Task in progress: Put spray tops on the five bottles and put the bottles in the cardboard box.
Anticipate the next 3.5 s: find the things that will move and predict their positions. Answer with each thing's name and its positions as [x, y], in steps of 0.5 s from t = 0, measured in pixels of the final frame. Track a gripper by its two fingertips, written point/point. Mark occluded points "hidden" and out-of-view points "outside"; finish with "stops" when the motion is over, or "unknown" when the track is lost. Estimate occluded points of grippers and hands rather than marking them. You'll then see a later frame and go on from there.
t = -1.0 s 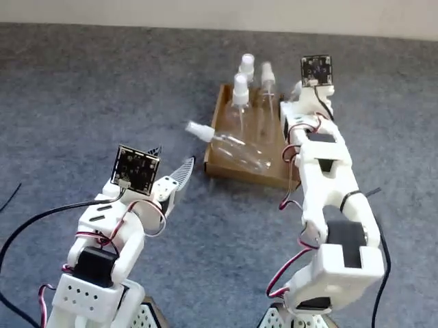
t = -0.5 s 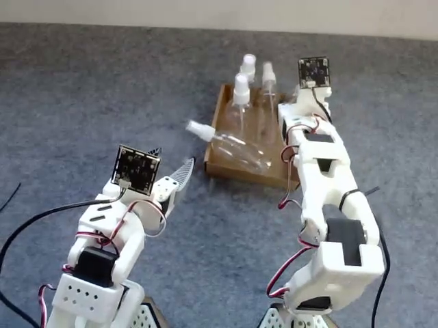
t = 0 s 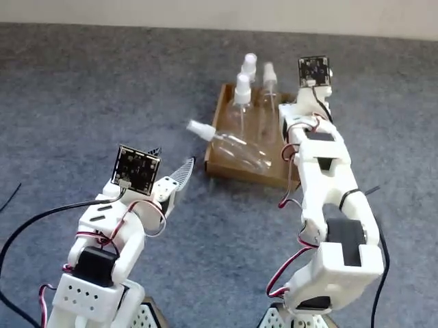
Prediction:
clear spray bottle: [305, 109] [292, 100] [293, 112] stops
left gripper: [161, 148]/[194, 158] [161, 148]/[194, 158] [161, 148]/[194, 158] [134, 146]/[173, 147] [112, 159]/[146, 158] [109, 171]/[116, 171] [100, 204]/[105, 204] [93, 215]/[99, 215]
right gripper: [298, 86]/[314, 88] [293, 87]/[313, 85] [297, 96]/[314, 93] [300, 123]/[316, 122] [286, 179]/[298, 178] [283, 187]/[294, 186] [281, 208]/[290, 207] [279, 226]/[288, 225]

